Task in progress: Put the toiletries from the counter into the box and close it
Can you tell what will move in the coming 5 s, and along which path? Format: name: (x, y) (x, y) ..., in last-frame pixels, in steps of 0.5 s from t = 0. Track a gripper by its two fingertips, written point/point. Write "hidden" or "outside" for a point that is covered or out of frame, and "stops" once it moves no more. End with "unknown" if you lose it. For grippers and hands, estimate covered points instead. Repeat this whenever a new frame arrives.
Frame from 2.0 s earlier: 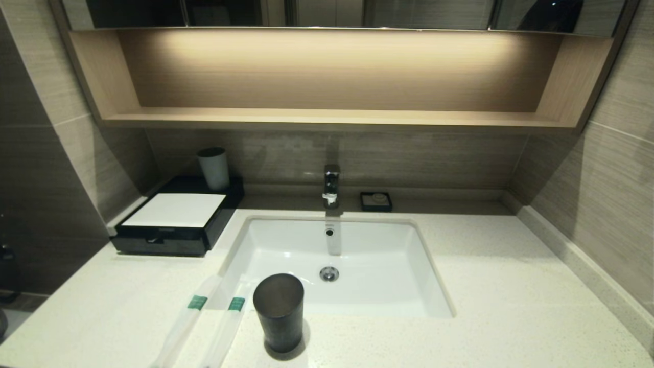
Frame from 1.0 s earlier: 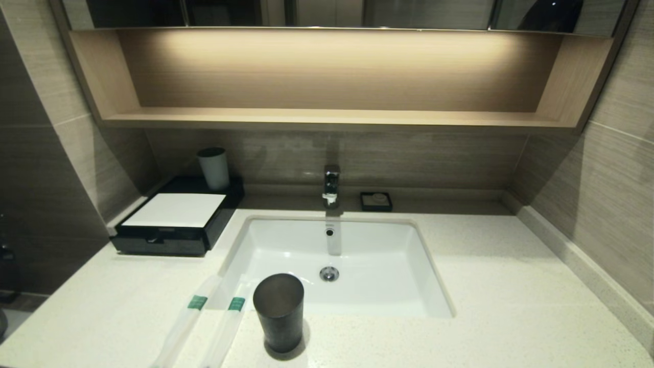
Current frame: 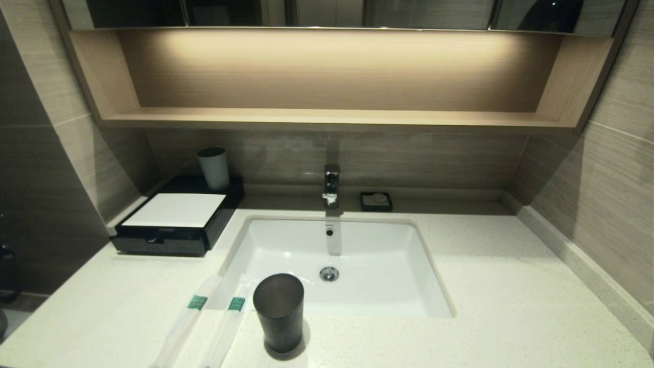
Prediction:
robot's left gripper: outside outside outside outside (24, 254)/(26, 254) (70, 231)/(72, 231) (103, 236)/(105, 236) (121, 235)/(122, 235) (130, 240)/(132, 240) (138, 244)/(139, 244) (144, 241)/(145, 241)

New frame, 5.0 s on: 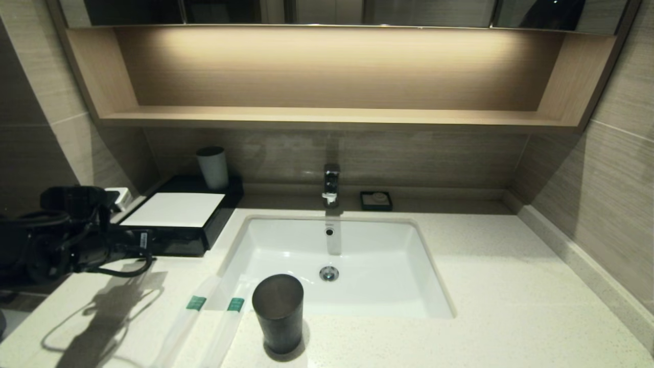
black box drawer: (172, 227) (172, 227) (172, 227) (172, 227) (172, 227) (172, 227) (172, 227) (169, 229) (165, 235) (158, 243) (152, 248)
robot's left gripper: (144, 241)/(145, 241) (148, 239)/(149, 239) (151, 238)/(152, 238) (154, 239)/(155, 239) (162, 238)/(163, 238) (163, 236)/(164, 236) (163, 238)/(164, 238) (162, 245)/(163, 245) (158, 252)/(159, 252) (153, 264)/(155, 264) (148, 272)/(150, 272)

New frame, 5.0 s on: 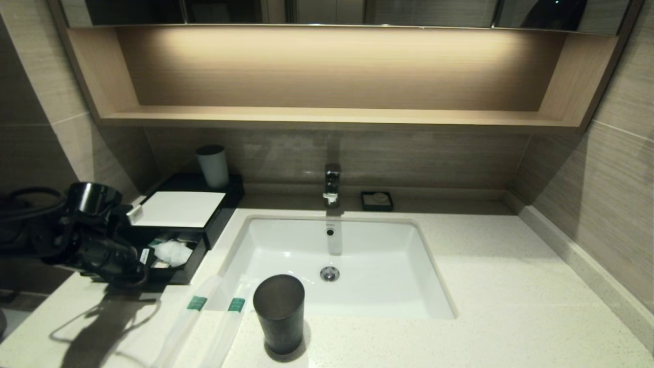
black box drawer: (152, 248) (148, 254) (142, 261) stops
robot's left gripper: (148, 272)/(150, 272) (139, 277)/(140, 277) (130, 285)/(131, 285) (123, 261)/(125, 261) (110, 240)/(111, 241) (121, 287)/(123, 287) (120, 322)/(122, 322) (125, 343)/(127, 344) (134, 359)/(136, 359) (140, 367)/(141, 367) outside

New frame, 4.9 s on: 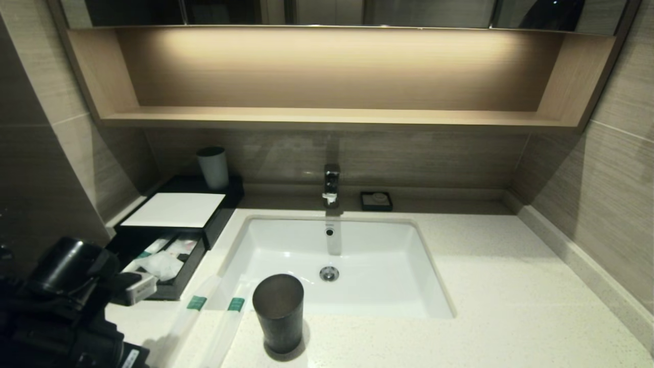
robot's left gripper: outside (128, 366)/outside (128, 362)/outside (131, 360)/outside (131, 363)/outside (131, 357)/outside stops

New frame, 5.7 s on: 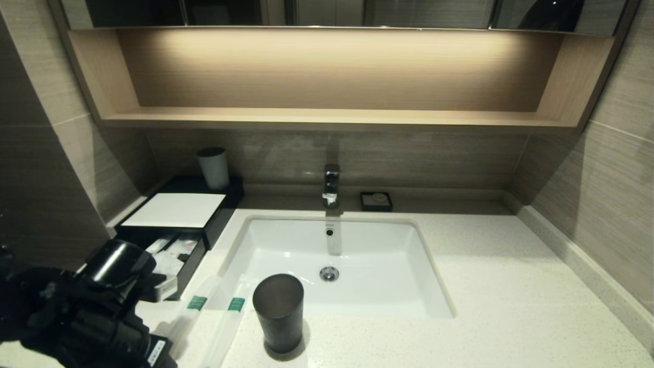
white toiletry packet with green label: (185, 324) (178, 309) (170, 294) (158, 280) (125, 269) (114, 265) (115, 264) (117, 264) (126, 256) stops
robot's left gripper: (145, 363)/outside (156, 365)/(160, 367) (153, 343)/(155, 343) (136, 313)/(138, 313) (100, 296)/(103, 296) (85, 299)/(88, 299) (85, 298)/(87, 298) (97, 290)/(99, 290) (112, 277)/(114, 277) (119, 271)/(121, 271) (119, 266)/(121, 267)

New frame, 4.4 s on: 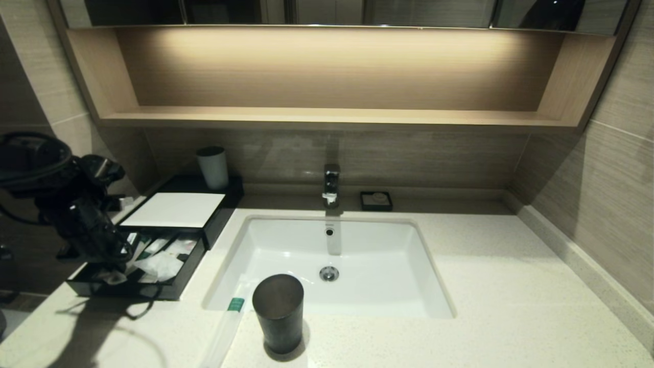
robot's left gripper: (119, 272)/(121, 272) (119, 268)/(121, 268) (121, 261)/(123, 261) (119, 260)/(121, 260) (121, 256)/(123, 257) (119, 256)/(125, 257) (103, 246)/(137, 251) (93, 225)/(136, 231) (122, 234)/(124, 234) (144, 319)/(145, 319) (159, 361)/(161, 362)

